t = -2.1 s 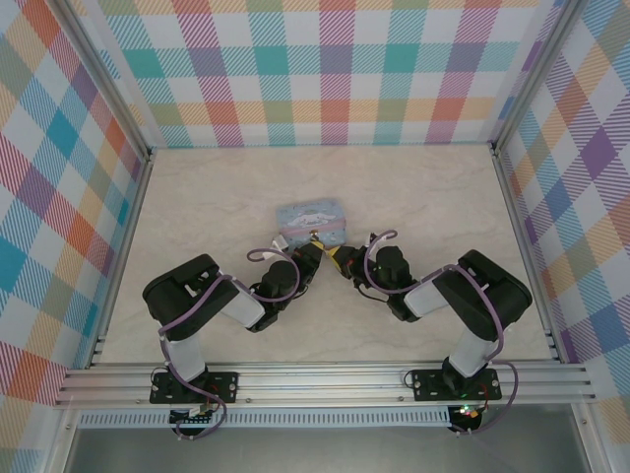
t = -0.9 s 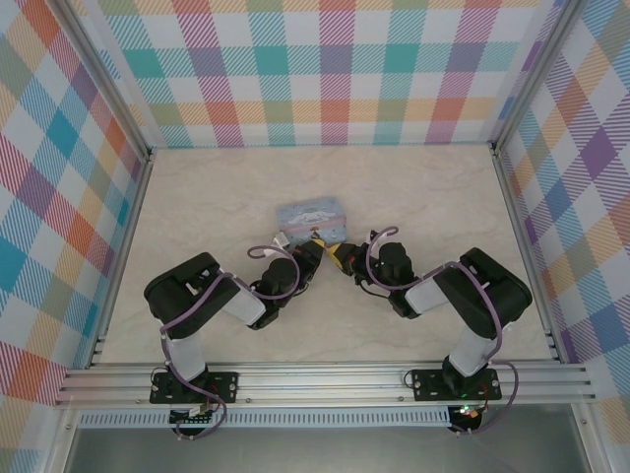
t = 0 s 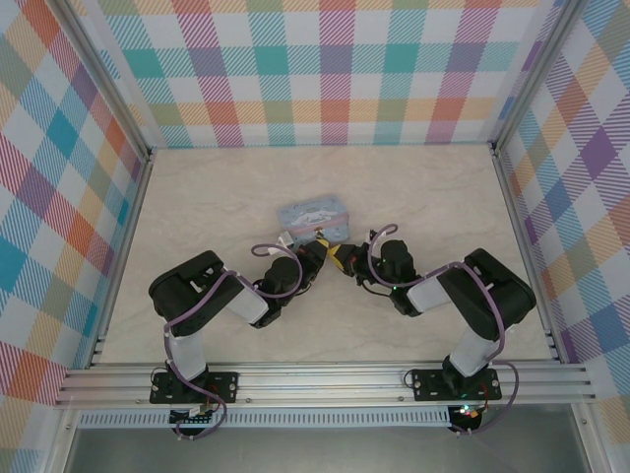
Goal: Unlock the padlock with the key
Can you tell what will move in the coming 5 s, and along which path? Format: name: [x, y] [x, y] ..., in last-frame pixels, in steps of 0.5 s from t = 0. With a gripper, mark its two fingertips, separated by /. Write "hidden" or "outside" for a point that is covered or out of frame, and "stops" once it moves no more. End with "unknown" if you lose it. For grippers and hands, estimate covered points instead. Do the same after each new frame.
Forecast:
small blue padlock: [323, 241] [327, 243] [330, 244] [329, 242] [331, 242] stops
small metal key: [330, 250] [335, 251] [339, 252] [337, 251] [338, 251] stops
robot's right gripper: [332, 250]/[332, 250] [340, 251]/[340, 251] [343, 250]/[343, 250] [339, 249]/[339, 250] [339, 251]/[339, 252] [344, 249]/[344, 249] stops

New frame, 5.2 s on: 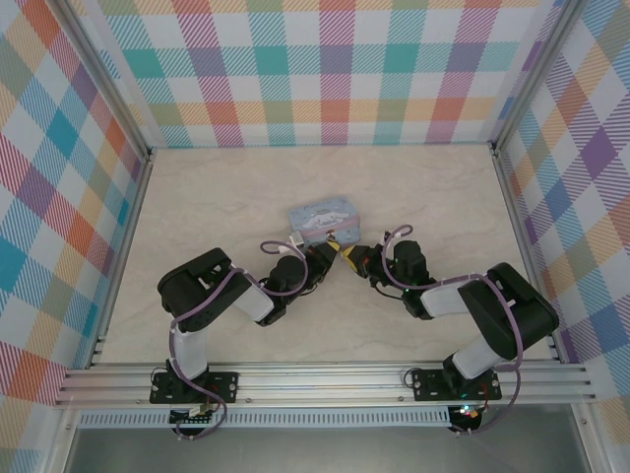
light blue cartoon tin box: [325, 224] [324, 221] [323, 218] [323, 217] [324, 218] [325, 219] [325, 219] [335, 226] stops
robot's right gripper: [345, 253]/[345, 253] [341, 251]/[341, 252] [337, 250]/[337, 250] [339, 246]/[339, 246] [345, 245]/[345, 245] [341, 244]/[341, 245] [339, 242]/[339, 242] [357, 254]/[361, 264] [362, 262]/[377, 260] [342, 281]/[355, 263] [343, 268]/[351, 252]

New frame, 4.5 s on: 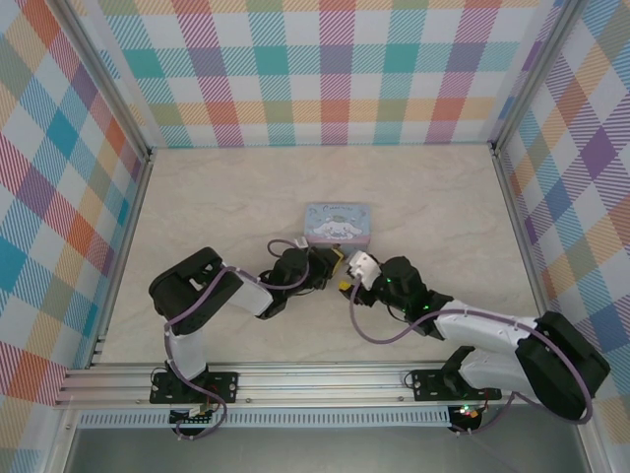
light blue cartoon tin box: [338, 229] [337, 227] [336, 225] [335, 224] [334, 223] [333, 221] [333, 225] [333, 229] [333, 230] [328, 227] [320, 224]
small blue padlock: [338, 254] [335, 251] [333, 249] [331, 246] [330, 244] [328, 243] [328, 251] [328, 258] [328, 260] [327, 258] [325, 254]
small metal key: [340, 264] [337, 261] [335, 258] [333, 256] [332, 254] [331, 253] [331, 260] [331, 267] [331, 270] [329, 268] [324, 264]
robot's left gripper: [339, 256]/[340, 255] [335, 249]/[335, 248] [335, 249]/[336, 248] [335, 249]/[336, 248] [333, 247]/[334, 246] [334, 247]/[334, 246] [335, 250]/[335, 249] [331, 268]/[335, 258] [283, 253]/[298, 232] [282, 227]/[301, 209] [287, 238]/[305, 220]
robot's right gripper: [341, 281]/[354, 263] [344, 268]/[351, 252] [339, 263]/[343, 252] [337, 257]/[340, 251] [338, 250]/[338, 250] [338, 251]/[338, 251] [337, 258]/[349, 250] [360, 253]/[386, 250] [354, 243]/[378, 249] [340, 223]/[362, 229] [326, 204]/[345, 206]

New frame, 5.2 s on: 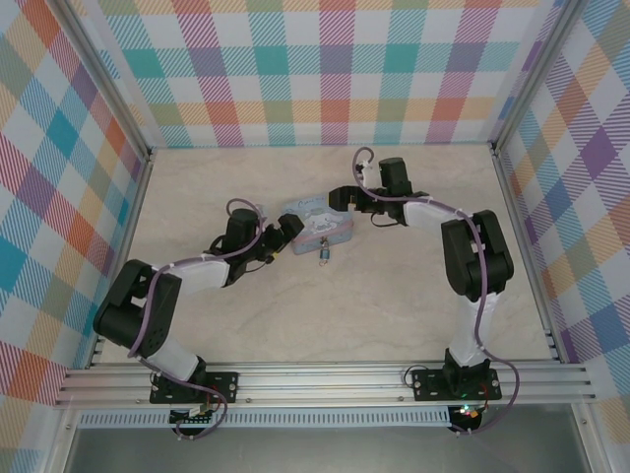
small blue padlock: [325, 252] [325, 252] [325, 252] [324, 252] [323, 252] [322, 251] [322, 252] [333, 252] [339, 247] [345, 242] [348, 238]
small metal key: [323, 262] [323, 262] [323, 262] [323, 262] [323, 262] [322, 262] [321, 262] [329, 262] [335, 257] [340, 252] [342, 247]
robot's left gripper: [285, 244]/[303, 225] [273, 232]/[294, 216] [273, 212]/[296, 197] [277, 205]/[300, 191] [280, 210]/[302, 196] [279, 214]/[302, 200] [279, 217]/[301, 203] [274, 222]/[299, 210] [314, 221]/[339, 218] [319, 230]/[343, 227] [320, 228]/[344, 225]
robot's right gripper: [329, 199]/[350, 200] [332, 251]/[348, 252] [330, 252]/[341, 254] [326, 249]/[336, 251] [324, 248]/[331, 250] [322, 251]/[327, 252] [323, 252]/[324, 252] [334, 252]/[335, 252] [340, 248]/[340, 249] [347, 242]/[348, 242] [349, 232]/[349, 233]

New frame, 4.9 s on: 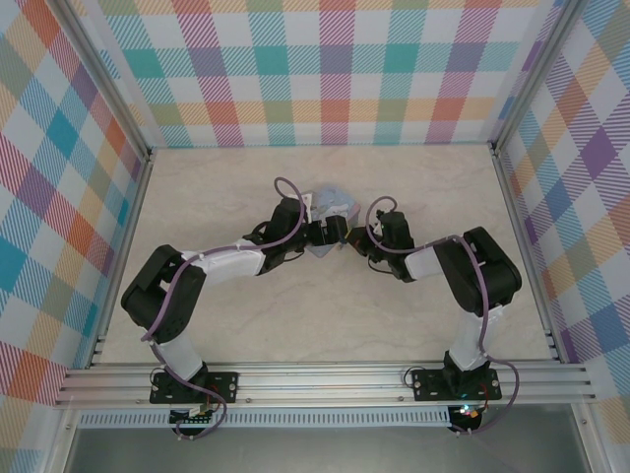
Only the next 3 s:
small blue padlock: [345, 238] [358, 234] [352, 264] [346, 289] stops
small metal key: [340, 247] [353, 243] [351, 274] [349, 299] stops
robot's left gripper: [319, 228]/[344, 225] [314, 225]/[339, 221] [294, 222]/[321, 214] [245, 210]/[273, 199] [189, 230]/[223, 219] [192, 235]/[226, 229] [201, 238]/[233, 235]
robot's right gripper: [348, 235]/[348, 235] [359, 233]/[359, 234] [348, 283]/[349, 283] [363, 266]/[377, 271] [420, 229]/[452, 233] [413, 236]/[445, 236] [415, 226]/[446, 225]

